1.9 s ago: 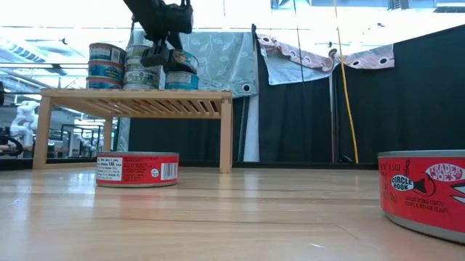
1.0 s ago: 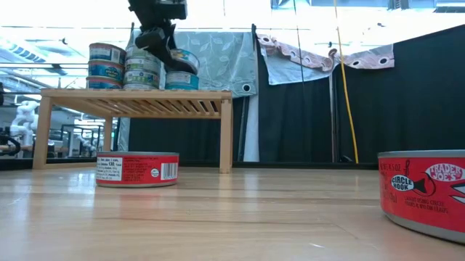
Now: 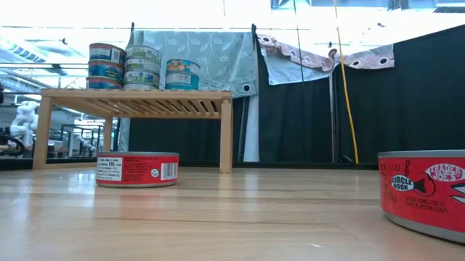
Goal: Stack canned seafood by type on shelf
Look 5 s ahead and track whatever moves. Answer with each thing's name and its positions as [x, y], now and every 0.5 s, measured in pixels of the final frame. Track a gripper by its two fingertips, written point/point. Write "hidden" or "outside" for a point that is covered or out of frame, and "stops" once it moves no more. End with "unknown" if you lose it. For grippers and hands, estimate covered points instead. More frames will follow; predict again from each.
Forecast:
red tuna can: [137, 169] [137, 169] [137, 169] [139, 169] [135, 164] [89, 143] stops
robot's left gripper: outside outside [98, 71]/[97, 71] [109, 131]/[109, 131] [106, 166]/[106, 166] [78, 183]/[78, 183] [82, 179]/[81, 179] [91, 159]/[91, 159] [94, 114]/[94, 114] [100, 105]/[100, 104] [103, 104]/[103, 103]
robot's right gripper: outside [195, 11]/[195, 11] [183, 82]/[183, 82] [173, 77]/[173, 77] [167, 104]/[167, 104] [165, 102]/[166, 102] [125, 75]/[139, 84] [128, 100]/[137, 104] [133, 89]/[131, 97] [119, 109]/[117, 115] [115, 117]/[111, 121]

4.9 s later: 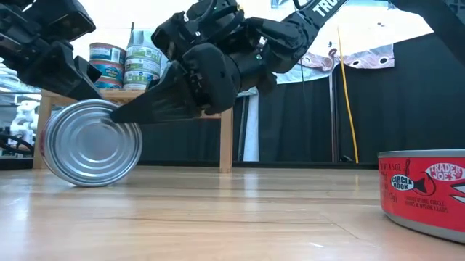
red tuna can: [91, 143] [92, 143] [101, 134] [180, 55] [204, 49] [210, 67] [214, 80] [218, 85] [222, 94] stops
robot's left gripper: [102, 104]/[102, 104] [103, 104]/[103, 104] [103, 104]/[103, 103] [98, 95]/[98, 95] [107, 85]/[107, 85] [107, 83]/[107, 83] [107, 83]/[107, 83] [106, 83]/[106, 83] [104, 84]/[103, 84] [99, 88]/[98, 88] [98, 85]/[97, 85]
robot's right gripper: [115, 116]/[111, 119] [114, 119]/[111, 124] [110, 114]/[110, 119] [188, 23]/[185, 31] [218, 47]/[220, 41] [220, 82]/[221, 76] [213, 80]/[215, 75] [211, 82]/[216, 75] [208, 72]/[213, 67] [241, 90]/[244, 87] [234, 94]/[234, 94]

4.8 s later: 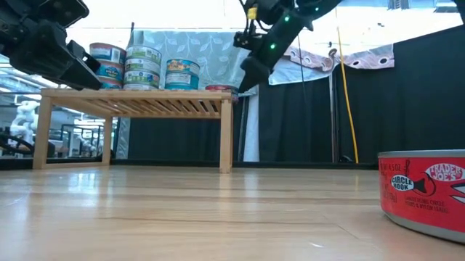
red tuna can: [440, 195] [440, 195] [440, 195] [440, 195] [418, 193] [363, 187] [308, 182] [295, 180] [292, 179] [308, 154] [340, 141]
robot's left gripper: [98, 85]/[97, 85] [98, 86]/[97, 85] [49, 111]/[48, 111] outside [24, 65]/[20, 64] [36, 73]/[33, 72] [98, 49]/[96, 48] [144, 57]/[143, 56] [173, 78]/[172, 77] [167, 91]/[166, 91] [161, 95]/[160, 94]
robot's right gripper: [239, 92]/[240, 91] [232, 94]/[232, 94] [251, 75]/[251, 75] [304, 34]/[304, 34] [370, 99]/[370, 99] [352, 159]/[352, 159] [269, 155]/[269, 155] [258, 102]/[258, 102] [347, 126]/[347, 126] [358, 164]/[358, 164] [414, 196]/[414, 196]

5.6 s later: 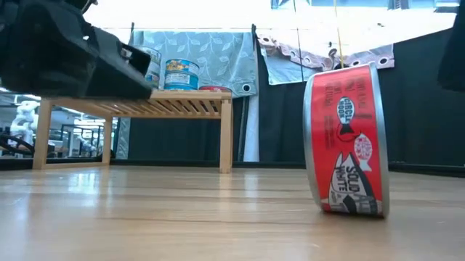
red tuna can: [346, 141] [350, 143] [350, 144] [352, 145] [354, 145] [365, 146] [376, 147] [354, 115] [281, 37] [244, 25] [221, 43]
robot's left gripper: [147, 92]/[145, 92] [124, 80]/[122, 80] [92, 74]/[89, 73] [91, 70]/[89, 69] [91, 69]/[88, 69] [89, 69]/[86, 69] [90, 67]/[87, 67] [91, 67]/[88, 67] [92, 61]/[89, 60] [97, 46]/[95, 46] [120, 52]/[120, 52]
robot's right gripper: [446, 88]/[448, 92] [334, 31]/[378, 80] [325, 77]/[379, 109] [328, 117]/[386, 139] [317, 120]/[376, 141] [367, 139]/[420, 142] [353, 138]/[384, 134] [381, 145]/[395, 142] [270, 32]/[282, 35] [229, 3]/outside [209, 46]/[211, 41]

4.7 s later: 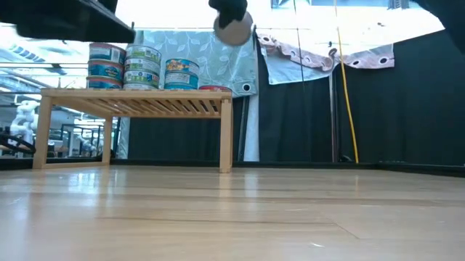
red tuna can: [233, 28] [214, 53] [215, 69] [215, 73] [215, 75] [216, 79] stops
robot's left gripper: [129, 36]/[128, 36] [117, 59]/[116, 59] [111, 64]/[110, 63] [109, 64]/[108, 64] [103, 65]/[102, 65] [98, 69]/[97, 69] [90, 88]/[89, 88] [73, 62]/[72, 61] stops
robot's right gripper: [224, 25]/[226, 18] [204, 51]/[207, 46] [206, 67]/[208, 62] [207, 71]/[209, 67] [205, 75]/[208, 70] [201, 76]/[209, 68] [227, 52]/[234, 49] [240, 76]/[242, 75] [240, 96]/[240, 96] [233, 98]/[233, 98] [249, 90]/[249, 90]

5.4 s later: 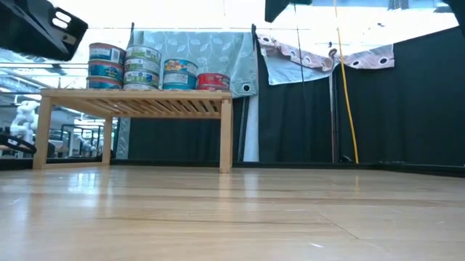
robot's left gripper: [59, 56]/[57, 55] outside outside outside outside outside outside outside outside outside outside
robot's right gripper: [268, 28]/[268, 28] outside outside outside outside outside outside outside outside outside outside

